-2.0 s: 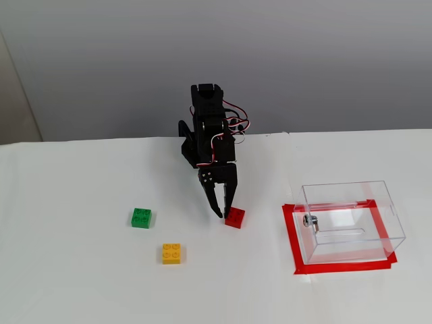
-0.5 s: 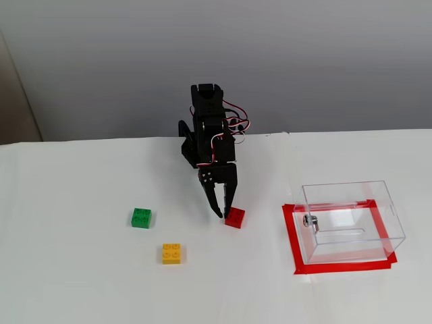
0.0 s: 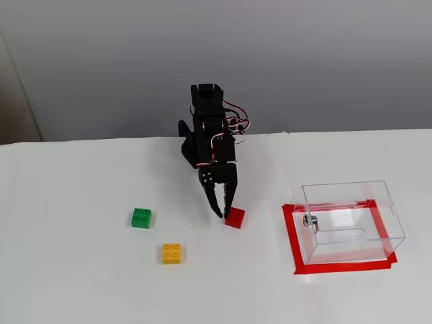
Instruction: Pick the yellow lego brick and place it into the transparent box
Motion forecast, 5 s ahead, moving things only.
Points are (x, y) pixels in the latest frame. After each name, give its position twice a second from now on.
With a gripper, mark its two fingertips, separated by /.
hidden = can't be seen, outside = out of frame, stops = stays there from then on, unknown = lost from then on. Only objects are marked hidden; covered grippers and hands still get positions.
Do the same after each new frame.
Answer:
black gripper: (221, 217)/(225, 217) (221, 217)/(225, 217) (221, 217)/(225, 217) (217, 214)/(222, 214) (189, 208)/(203, 210) (152, 212)/(180, 215) (143, 223)/(175, 226) (136, 229)/(175, 233) (129, 235)/(174, 241) (133, 240)/(179, 244) (140, 245)/(186, 246)

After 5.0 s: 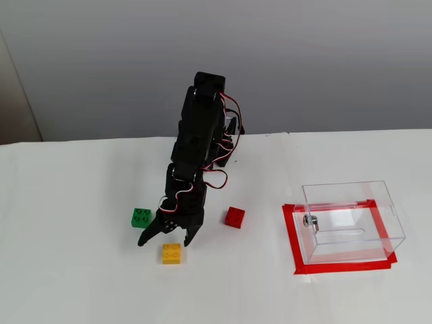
yellow lego brick: (171, 254) (171, 254) (171, 254) (171, 254) (172, 254) (173, 254) (174, 254) (212, 245) (291, 207) (345, 187) (351, 191)
black gripper: (140, 245)/(186, 246) (137, 244)/(183, 246) (136, 252)/(182, 252) (138, 253)/(183, 253) (160, 255)/(183, 253) (162, 255)/(184, 253) (163, 255)/(184, 253) (200, 249)/(221, 242) (284, 214)/(294, 201) (342, 196)/(345, 181) (350, 196)/(352, 181)

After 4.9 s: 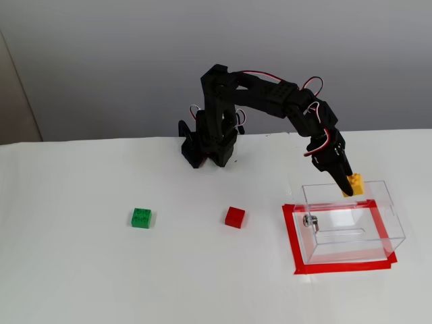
yellow lego brick: (352, 186) (344, 224) stops
black gripper: (350, 195)/(352, 180) (348, 202)/(351, 183) (346, 203)/(350, 185) (323, 199)/(328, 189) (265, 201)/(270, 200) (251, 207)/(255, 206) (237, 213)/(241, 212) (226, 217)/(231, 217) stops

